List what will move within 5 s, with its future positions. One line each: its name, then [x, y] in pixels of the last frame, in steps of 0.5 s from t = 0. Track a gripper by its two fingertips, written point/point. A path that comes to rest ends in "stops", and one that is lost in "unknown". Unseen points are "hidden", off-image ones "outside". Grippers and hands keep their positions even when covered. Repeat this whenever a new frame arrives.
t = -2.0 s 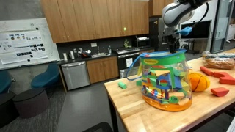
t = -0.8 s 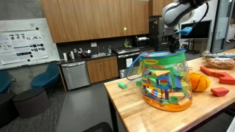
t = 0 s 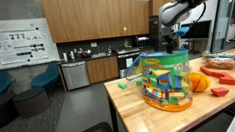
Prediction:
clear plastic bag of toy blocks: [166, 80] [166, 80] [167, 80] [164, 79] [161, 80] [159, 81] [158, 81] [156, 81] [155, 82] [154, 84] [153, 85]
green cylinder block: [122, 85] [122, 85] [122, 85] [122, 85] [119, 86] [117, 87] [117, 87] [116, 88] [115, 87] [116, 87] [121, 89]
gripper: [175, 54]/[172, 58] [172, 57]/[170, 60] [169, 58]/[169, 59] [164, 57]/[164, 57] [159, 57]/[159, 57] [158, 57]/[158, 57] [157, 57]/[157, 57] [153, 56]/[153, 56] [152, 57]/[152, 57] [150, 58]/[150, 58] [152, 55]/[152, 57]

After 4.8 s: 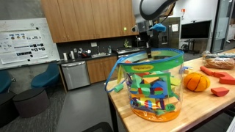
green cylinder block: [119, 88] [124, 90] [128, 92] [130, 93] stops
gripper: [150, 58]/[150, 58] [153, 54]/[153, 56] [153, 53]/[152, 56] [153, 52]/[152, 56] [152, 51]/[152, 56] [154, 29]/[153, 34] [168, 32]/[163, 34] [173, 47]/[167, 49] [175, 55]/[170, 56] [174, 58]/[170, 59] [166, 59]/[163, 61]

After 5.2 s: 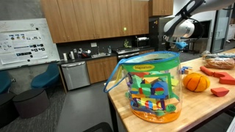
gripper: [166, 59]/[162, 62] [165, 62]/[162, 65] [170, 71]/[165, 73] [173, 71]/[168, 74] [170, 69]/[165, 71] [168, 71]/[165, 73] [167, 71]/[165, 72] [166, 69]/[164, 71] [161, 63]/[159, 65] [164, 52]/[163, 54] [165, 39]/[164, 41]

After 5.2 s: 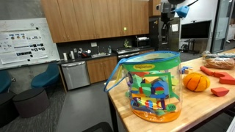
gripper: [165, 38]/[164, 41] [166, 38]/[164, 41] [164, 43]/[162, 48] [164, 53]/[162, 58] [169, 62]/[166, 66] [168, 63]/[165, 67] [167, 67]/[164, 72] [169, 74]/[166, 79] [168, 76]/[164, 81] stops

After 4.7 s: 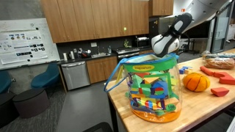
purple block: hidden hidden hidden hidden hidden hidden hidden hidden [170, 45] [163, 31] [149, 33]
gripper: [167, 77]/[163, 82] [167, 78]/[163, 82] [166, 78]/[162, 81] [165, 79]/[163, 81] [168, 81]/[165, 83] [166, 79]/[164, 80] [162, 74]/[160, 75] [166, 62]/[164, 62] [170, 47]/[168, 48] [165, 32]/[162, 34] [152, 30]/[150, 32]

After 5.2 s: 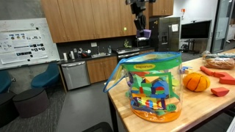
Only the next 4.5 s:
purple block: [144, 34] [137, 46] hidden hidden hidden hidden hidden hidden hidden hidden
gripper: [145, 34]/[143, 36] [138, 43]/[136, 45] [138, 43]/[135, 46] [138, 42]/[135, 45] [145, 35]/[139, 38] [155, 38]/[148, 40] [162, 45]/[154, 47] [164, 52]/[157, 54] [165, 55]/[157, 58] [166, 58]/[158, 61]

